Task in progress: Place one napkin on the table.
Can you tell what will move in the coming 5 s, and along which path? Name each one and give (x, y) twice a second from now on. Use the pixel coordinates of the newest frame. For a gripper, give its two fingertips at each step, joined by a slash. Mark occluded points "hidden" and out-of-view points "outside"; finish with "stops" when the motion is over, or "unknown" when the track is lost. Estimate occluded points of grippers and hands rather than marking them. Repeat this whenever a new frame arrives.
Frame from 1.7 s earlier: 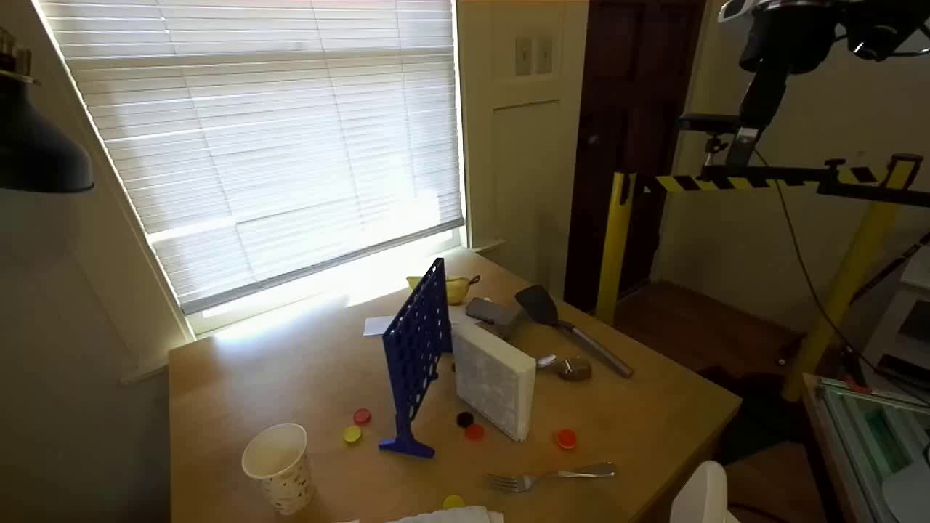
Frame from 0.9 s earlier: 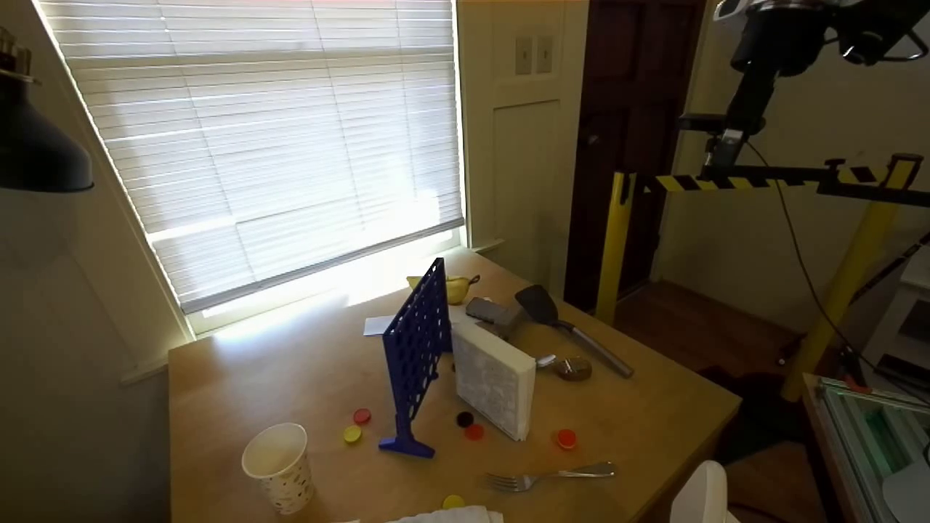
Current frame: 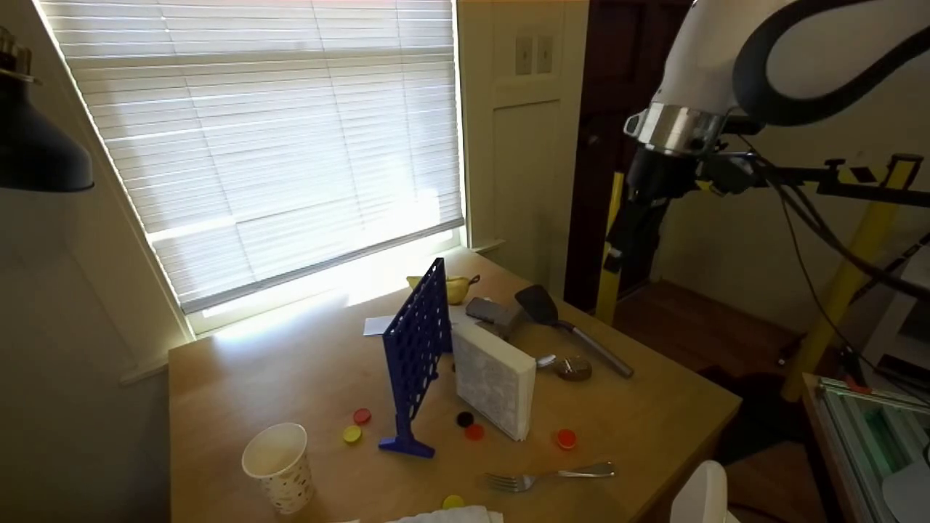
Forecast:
gripper: (631, 256)/(610, 269) (606, 283)/(579, 299) (577, 295)/(546, 311) (573, 295)/(543, 312) (556, 303)/(529, 317) (538, 320)/(525, 327) (537, 330)/(521, 339) (531, 338)/(521, 344) (529, 343)/(521, 348) stops

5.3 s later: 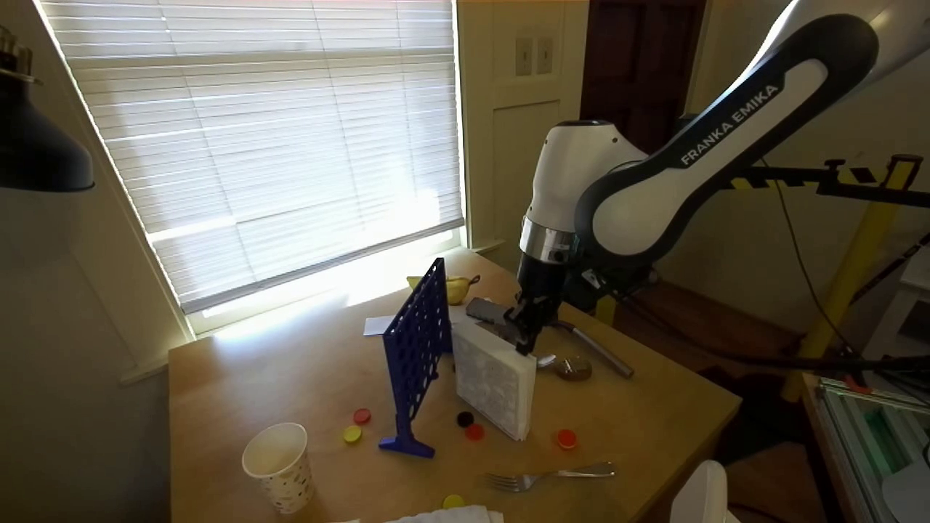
white paper napkin: (497, 373) (496, 368) (496, 362) (496, 353) (503, 332) (512, 305) (518, 268) (526, 270) (509, 291) (528, 311) (539, 328)
gripper: (526, 349)/(522, 352) (524, 352)/(524, 352) (522, 350)/(521, 350) (514, 324)/(513, 325) (516, 299)/(515, 299) (526, 265)/(526, 265) (544, 220)/(544, 220) (541, 223)/(540, 223) (528, 262)/(528, 262) (541, 308)/(540, 308) (550, 333)/(550, 333)

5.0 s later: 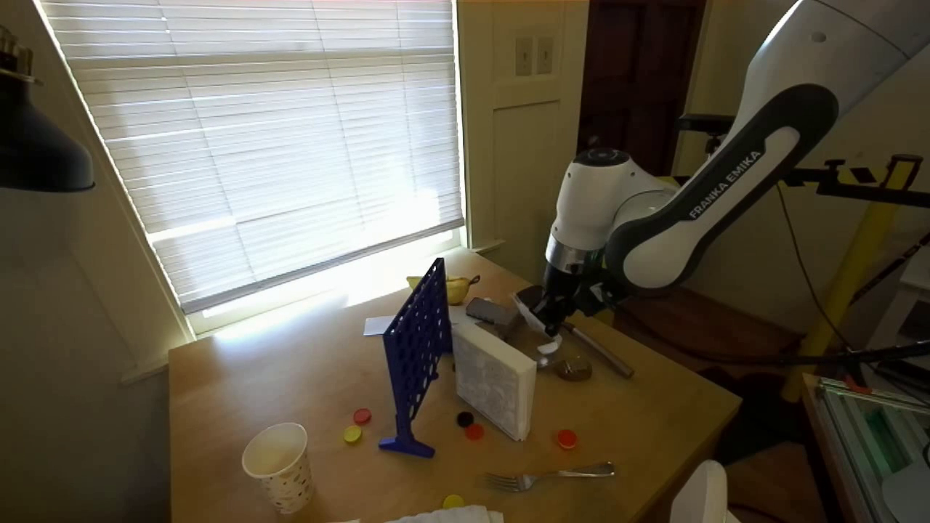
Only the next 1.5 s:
white paper napkin: (539, 328) (543, 349) (545, 357) (545, 357)
gripper: (550, 333)/(550, 333) (557, 339)/(556, 340) (571, 311)/(551, 321) (631, 234)/(596, 246)

